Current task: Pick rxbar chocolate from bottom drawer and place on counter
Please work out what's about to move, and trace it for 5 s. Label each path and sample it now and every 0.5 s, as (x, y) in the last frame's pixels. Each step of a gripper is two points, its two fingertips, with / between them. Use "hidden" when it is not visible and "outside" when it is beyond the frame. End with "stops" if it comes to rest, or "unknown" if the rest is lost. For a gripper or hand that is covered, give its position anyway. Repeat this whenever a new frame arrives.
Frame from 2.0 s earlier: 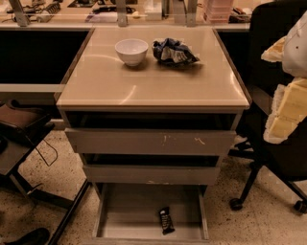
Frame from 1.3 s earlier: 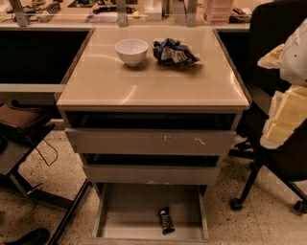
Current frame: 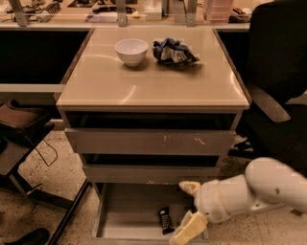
robot gripper: (173, 243)/(180, 184) (163, 243)/(170, 204) (161, 242)/(172, 199) (165, 233)/(184, 191) (180, 217)/(209, 185) (177, 219)/(207, 187) (169, 224)/(200, 193) (159, 230)/(186, 195) (149, 235)/(172, 197) (144, 235)/(166, 197) (149, 225)/(174, 191)

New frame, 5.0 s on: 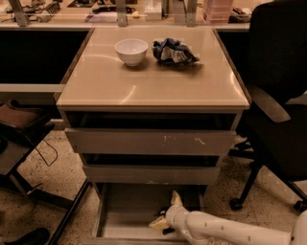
robot gripper: (149, 225)/(174, 191) (155, 220)/(181, 188) (155, 221)/(179, 190) (155, 221)/(179, 192) (156, 220)/(180, 193) (155, 224)/(178, 196) (155, 228)/(177, 201) (155, 229)/(175, 201) (155, 229)/(175, 201) (157, 223)/(171, 204) (158, 221)/(167, 211)

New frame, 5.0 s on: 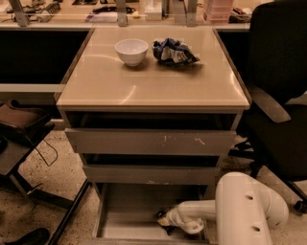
black rxbar chocolate bar: (166, 223) (170, 223) (173, 221) (174, 219) (179, 224) (185, 234) (191, 243) (190, 236) (186, 209) (182, 182) (185, 157)
robot gripper: (158, 221)/(167, 211) (161, 221)/(172, 209) (163, 219)/(174, 207) (165, 216)/(174, 204) (168, 223)/(179, 209) (173, 234)/(185, 218) (176, 243)/(189, 228) (175, 235)/(188, 218) (171, 206)/(185, 191) (168, 178)/(182, 164) (170, 152)/(186, 138)

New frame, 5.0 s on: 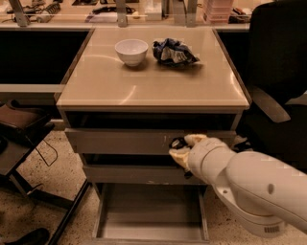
black rxbar chocolate bar: (185, 157) (186, 150) (188, 145) (184, 111) (181, 71) (191, 50) (200, 56) (206, 72) (210, 83) (212, 82) (214, 80)
robot gripper: (170, 152)/(186, 138) (171, 145)/(187, 130) (172, 140)/(189, 125) (168, 106)/(186, 90) (164, 63)/(181, 53) (175, 44)/(190, 36) (185, 49)/(200, 43) (194, 66)/(209, 58) (198, 78)/(216, 66) (200, 77)/(218, 65) (202, 75)/(222, 62)

